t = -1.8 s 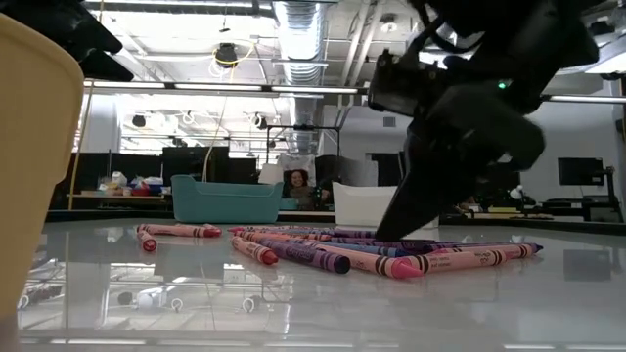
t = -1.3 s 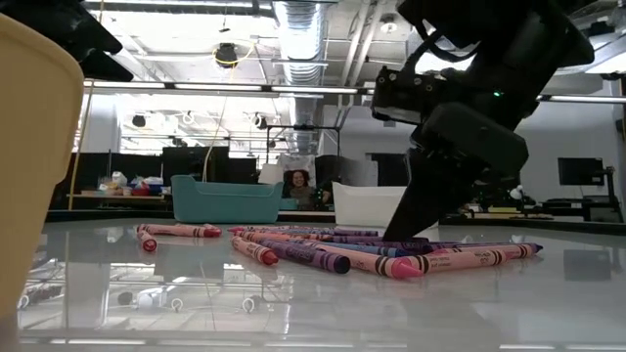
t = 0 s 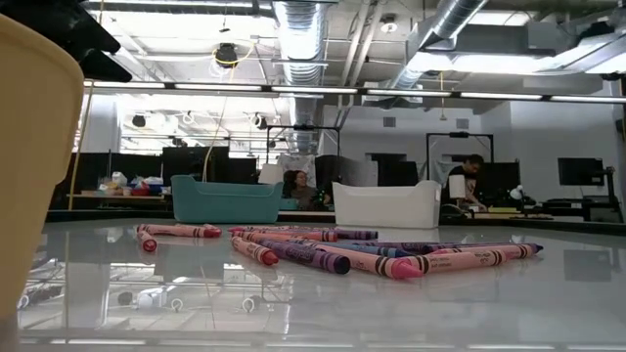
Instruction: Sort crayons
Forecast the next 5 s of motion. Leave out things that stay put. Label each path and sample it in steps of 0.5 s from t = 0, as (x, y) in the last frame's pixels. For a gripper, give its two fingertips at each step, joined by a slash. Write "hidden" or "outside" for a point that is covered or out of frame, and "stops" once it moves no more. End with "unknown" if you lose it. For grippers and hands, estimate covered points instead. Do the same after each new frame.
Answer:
purple crayon: (409, 246) (409, 246) (409, 246) (409, 246) (409, 246) (409, 246) (402, 245) (404, 199) (414, 125) (530, 54) hidden
robot's right gripper: outside outside outside outside (403, 116)/(397, 131) (383, 215)/(378, 216) (396, 246)/(393, 242) (401, 245)/(401, 245) (386, 140)/(386, 140) outside/(624, 26) outside

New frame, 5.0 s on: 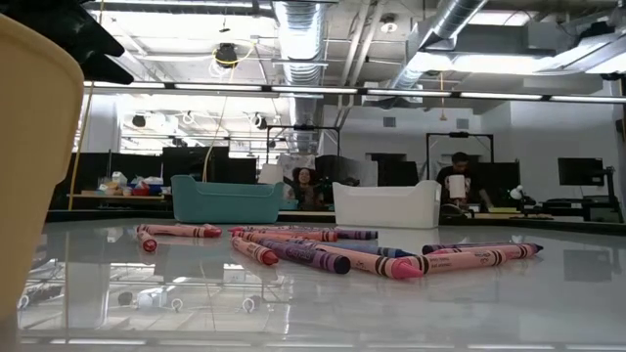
robot's right gripper: outside outside outside (395, 111)/(397, 116) (377, 211)/(379, 209) (365, 211)/(367, 208) (355, 204)/(356, 202) (351, 202)/(353, 200) (350, 205)/(352, 204) (344, 237)/(347, 234) (338, 211)/(341, 210)

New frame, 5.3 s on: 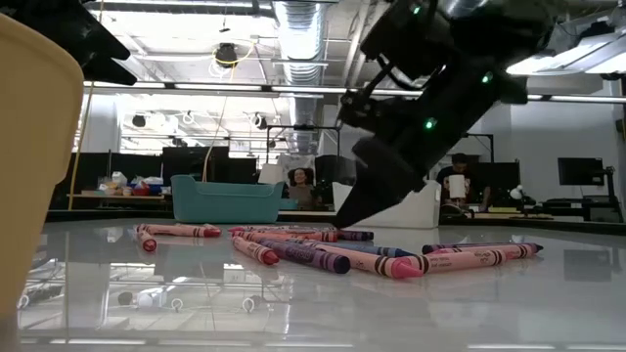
purple crayon: (343, 235) (350, 235) (355, 235) (375, 198) (383, 122) hidden hidden hidden hidden hidden hidden
robot's left gripper: (138, 75)/(132, 51) (138, 75)/(132, 51) (138, 75)/(132, 51) (138, 75)/(132, 51) (138, 75)/(132, 51) (133, 77)/(123, 51) (129, 78)/(119, 50) (133, 79)/(125, 52) stops
robot's right gripper: (335, 227)/(339, 225) (343, 236)/(347, 234) (369, 248)/(370, 248) (371, 197)/(371, 197) (386, 123)/(387, 123) (394, 169)/(399, 168) (353, 153)/(360, 156) (404, 184)/(403, 184) (460, 220)/(452, 216) (475, 228)/(465, 224) (486, 240)/(476, 235)

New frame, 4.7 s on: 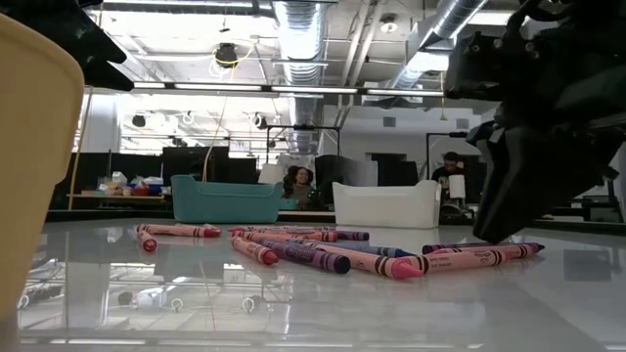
purple crayon: (469, 248) (450, 246) (430, 243) (411, 241) (395, 239) (382, 238) (380, 238) (380, 238) (389, 238) (397, 238) (406, 238)
robot's right gripper: (492, 240)/(480, 235) (473, 235)/(465, 229) (427, 221)/(421, 215) (423, 232)/(415, 227) (421, 236)/(414, 230) (419, 251)/(413, 245) (394, 201)/(401, 202) (372, 211)/(382, 212) (379, 241)/(390, 240) (402, 250)/(406, 250) (413, 239)/(413, 238)

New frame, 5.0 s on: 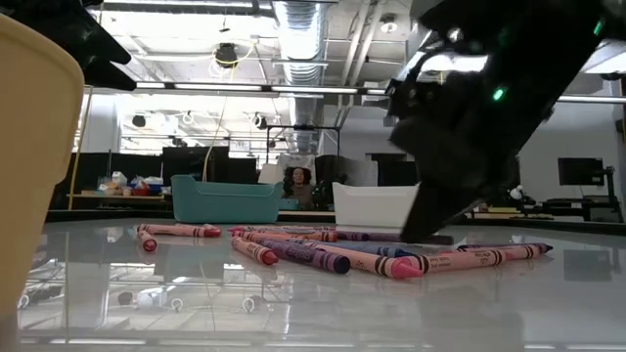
purple crayon: (406, 238) (521, 108) hidden hidden hidden hidden hidden hidden hidden hidden hidden
robot's right gripper: (413, 239)/(413, 238) (526, 103)/(526, 103) outside outside outside outside outside (553, 50)/(542, 52) (518, 61)/(506, 62) outside (472, 22)/(465, 33)

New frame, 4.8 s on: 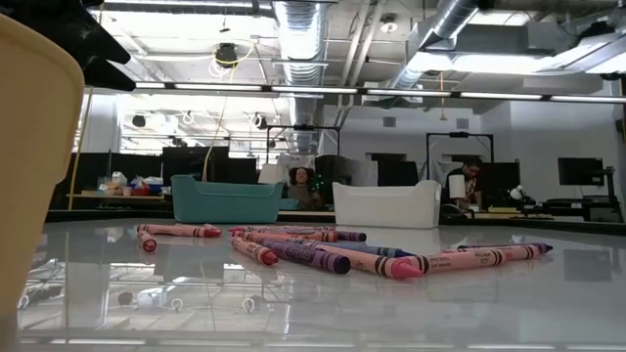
purple crayon: (504, 248) (504, 248) (504, 248) (504, 248) (504, 248) (504, 248) (504, 248) (504, 248) (502, 248) (498, 248) (485, 237)
robot's right gripper: outside (494, 115)/(487, 121) (517, 198)/(509, 198) (529, 218)/(520, 216) (508, 201)/(500, 201) (507, 200)/(498, 200) (514, 200)/(505, 201) (535, 202)/(507, 203) (545, 243)/(514, 237) (541, 258)/(523, 253) (526, 253)/(525, 253)

